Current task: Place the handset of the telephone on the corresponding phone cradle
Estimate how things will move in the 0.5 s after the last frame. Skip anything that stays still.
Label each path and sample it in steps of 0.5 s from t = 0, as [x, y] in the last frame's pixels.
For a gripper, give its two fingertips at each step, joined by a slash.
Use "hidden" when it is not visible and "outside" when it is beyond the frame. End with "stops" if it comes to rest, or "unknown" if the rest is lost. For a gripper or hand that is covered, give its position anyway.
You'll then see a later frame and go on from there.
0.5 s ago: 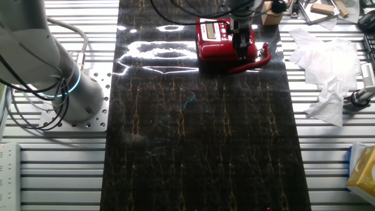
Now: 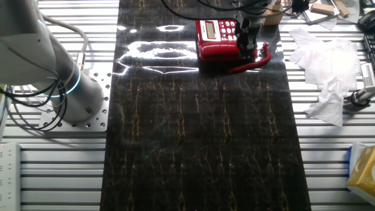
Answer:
gripper: [239, 46]/[242, 57] [238, 55]/[239, 60]

